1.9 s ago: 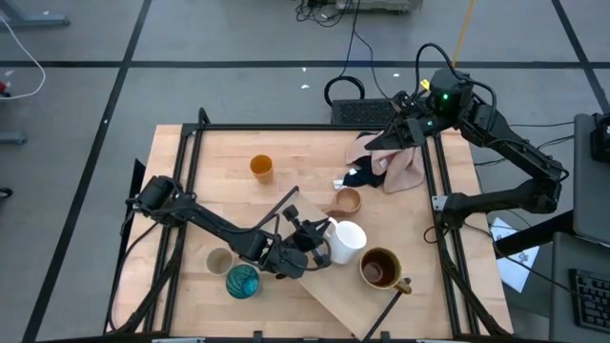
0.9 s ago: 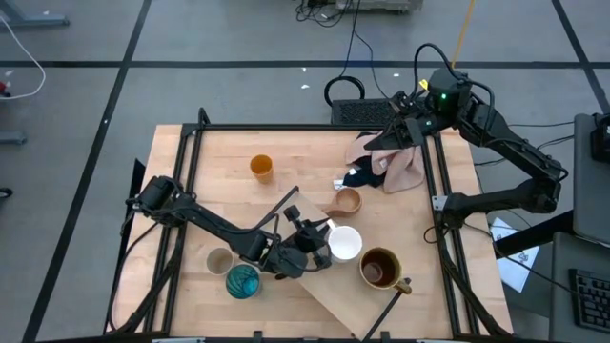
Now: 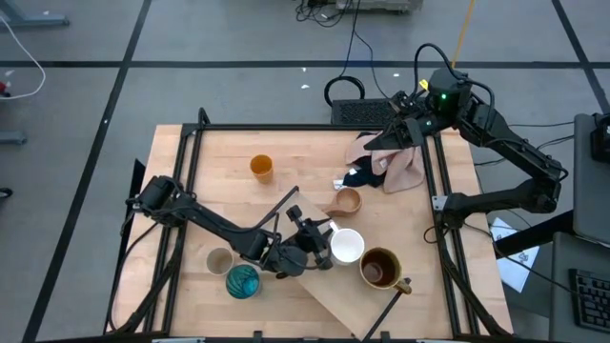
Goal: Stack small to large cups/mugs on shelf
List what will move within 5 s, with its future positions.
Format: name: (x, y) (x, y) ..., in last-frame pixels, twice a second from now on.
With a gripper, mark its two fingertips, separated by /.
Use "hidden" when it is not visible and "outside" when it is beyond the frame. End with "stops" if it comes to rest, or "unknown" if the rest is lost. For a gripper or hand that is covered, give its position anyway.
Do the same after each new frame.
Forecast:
robot's left gripper: (332, 219)/(336, 225) (331, 222)/(335, 230) (324, 222)/(328, 230) (321, 226)/(324, 234) (294, 201)/(299, 208) (271, 184)/(274, 191) (241, 182)/(245, 187) (241, 181)/(244, 186) (246, 174)/(247, 181) (255, 166)/(255, 172) (258, 168)/(258, 174)
robot's right gripper: (366, 148)/(365, 148) (366, 148)/(365, 148) (366, 148)/(365, 148) (366, 148)/(365, 148) (366, 149)/(365, 148) (367, 150)/(366, 148) (365, 161)/(364, 159) (363, 170)/(362, 169) (362, 186)/(361, 184) (361, 197)/(360, 195) (360, 196)/(359, 194)

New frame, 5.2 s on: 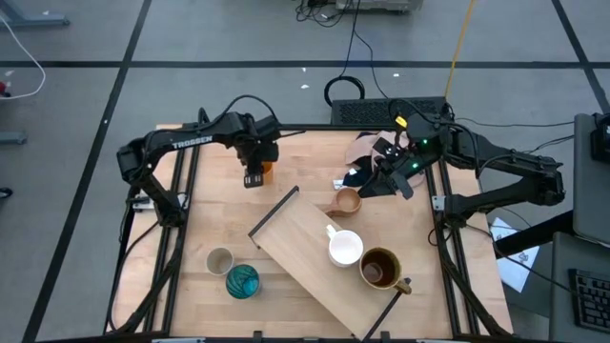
orange cup: (262, 169) (262, 169) (262, 169) (262, 169) (258, 169) (247, 165) (249, 157) (260, 157) (267, 173) (281, 188) (297, 196)
robot's left gripper: (259, 170)/(259, 176) (258, 169)/(259, 175) (258, 169)/(259, 176) (259, 173)/(260, 180) (259, 174)/(259, 175) (244, 172)/(244, 172) (242, 163)/(242, 163) (253, 161)/(253, 161) (256, 180)/(256, 180) (271, 197)/(271, 197) (288, 207)/(288, 207)

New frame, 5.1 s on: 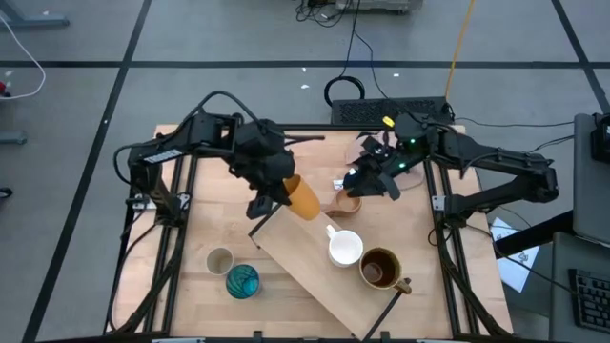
orange cup: (300, 197) (309, 202) (310, 212) (311, 221) (312, 229) stops
robot's left gripper: (289, 204)/(289, 204) (296, 206)/(296, 206) (294, 213)/(294, 213) (295, 222)/(295, 222) (298, 226)/(298, 227) (304, 230)/(304, 230) (308, 222)/(308, 223) (310, 218)/(309, 218) stops
robot's right gripper: (348, 195)/(344, 189) (327, 200)/(323, 190) (325, 206)/(316, 198) (335, 221)/(322, 216) (330, 232)/(316, 229) stops

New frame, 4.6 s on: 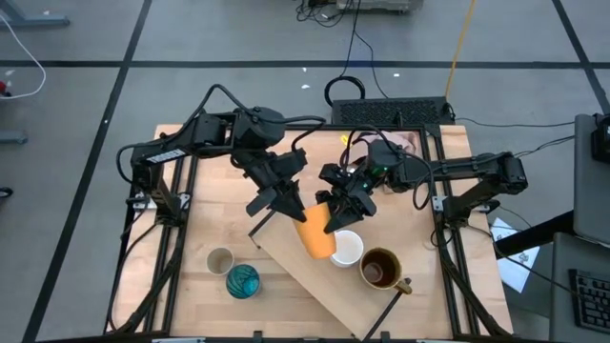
orange cup: (315, 231) (315, 231) (315, 231) (324, 234) (319, 231) (313, 214) (310, 203) (307, 192) (305, 188) (304, 192) (303, 197)
robot's left gripper: (310, 216)/(310, 218) (310, 216)/(310, 218) (309, 207)/(306, 215) (301, 208)/(298, 217) (284, 200)/(279, 210) (276, 186)/(270, 196) (274, 182)/(269, 193) (275, 180)/(271, 190) (276, 178)/(273, 188) stops
robot's right gripper: (330, 232)/(313, 230) (331, 233)/(314, 231) (331, 232)/(314, 230) (337, 233)/(317, 231) (333, 230)/(313, 226) (323, 217)/(306, 208) (317, 207)/(304, 194) (312, 201)/(302, 184) (310, 199)/(303, 178) (310, 206)/(303, 184) (308, 209)/(302, 188)

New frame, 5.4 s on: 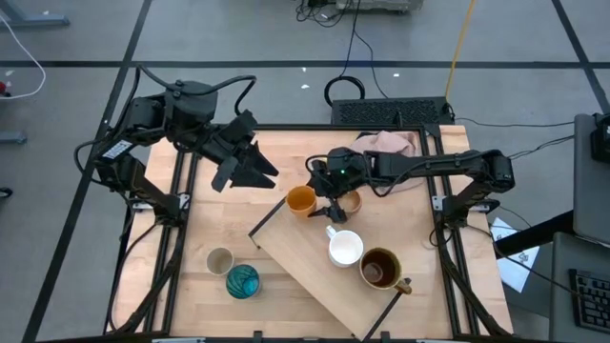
robot's left gripper: (277, 174)/(275, 185) (277, 174)/(275, 185) (277, 174)/(274, 185) (277, 175)/(275, 185) (277, 175)/(274, 185) (277, 174)/(275, 185) (277, 174)/(275, 185) (277, 175)/(274, 185) (277, 174)/(275, 185) (279, 170)/(277, 181) (250, 176)/(254, 188)
robot's right gripper: (307, 213)/(301, 193) (301, 213)/(295, 192) (302, 216)/(296, 194) (305, 219)/(298, 196) (307, 219)/(299, 195) (307, 218)/(299, 192) (308, 217)/(300, 190) (312, 214)/(303, 187) (324, 205)/(317, 177) (330, 196)/(327, 175) (337, 203)/(331, 186)

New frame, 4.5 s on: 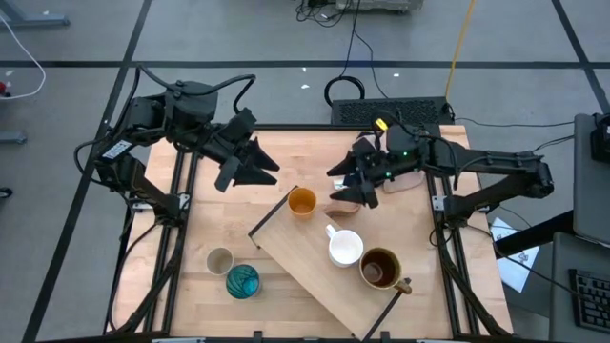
teal translucent tumbler: (243, 282) (243, 282) (243, 282) (243, 282) (243, 282) (243, 282) (243, 282) (240, 281) (267, 282) (284, 263) (301, 261)
robot's left gripper: (279, 170)/(277, 181) (250, 176)/(254, 188) (240, 220)/(244, 236) (246, 242)/(250, 258) (236, 251)/(240, 267) (231, 252)/(235, 268) (234, 258)/(236, 269) (238, 267)/(238, 268) (260, 259)/(260, 260) (271, 238)/(271, 239) (284, 235)/(284, 235)
robot's right gripper: (330, 196)/(327, 175) (337, 203)/(331, 186) (347, 200)/(343, 184) (348, 200)/(345, 182) (349, 200)/(345, 182) (348, 199)/(345, 182) (348, 199)/(345, 182) (348, 199)/(345, 181) (348, 199)/(345, 182) (352, 209)/(344, 193) (352, 210)/(345, 193)

